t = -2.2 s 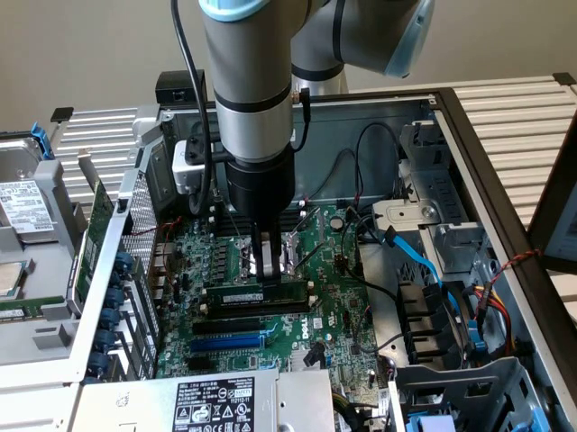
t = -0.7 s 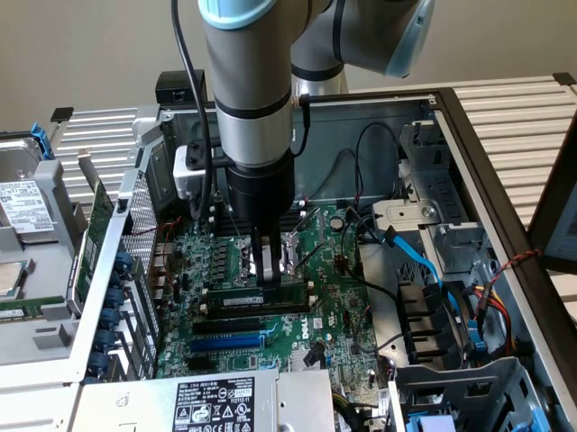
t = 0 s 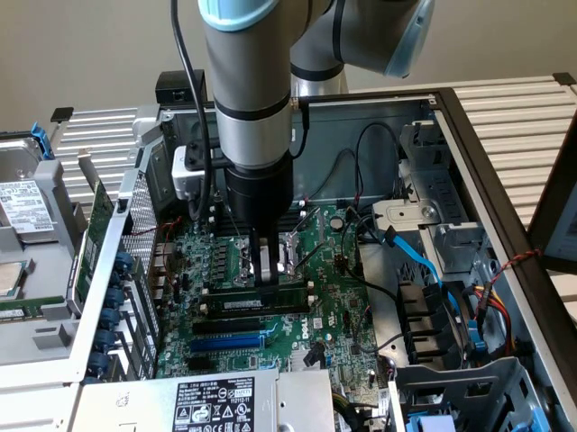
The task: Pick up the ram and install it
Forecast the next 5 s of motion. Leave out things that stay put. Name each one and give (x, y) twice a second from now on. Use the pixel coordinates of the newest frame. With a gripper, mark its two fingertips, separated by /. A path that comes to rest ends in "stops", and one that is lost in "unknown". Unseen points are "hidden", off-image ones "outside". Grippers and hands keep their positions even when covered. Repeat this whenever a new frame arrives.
black robot gripper: (268, 297)/(268, 292) (267, 295)/(266, 286) (266, 293)/(265, 283) (266, 292)/(265, 283) (265, 290)/(265, 283) (265, 289)/(265, 283) (264, 288)/(264, 283) (261, 287)/(261, 283) stops

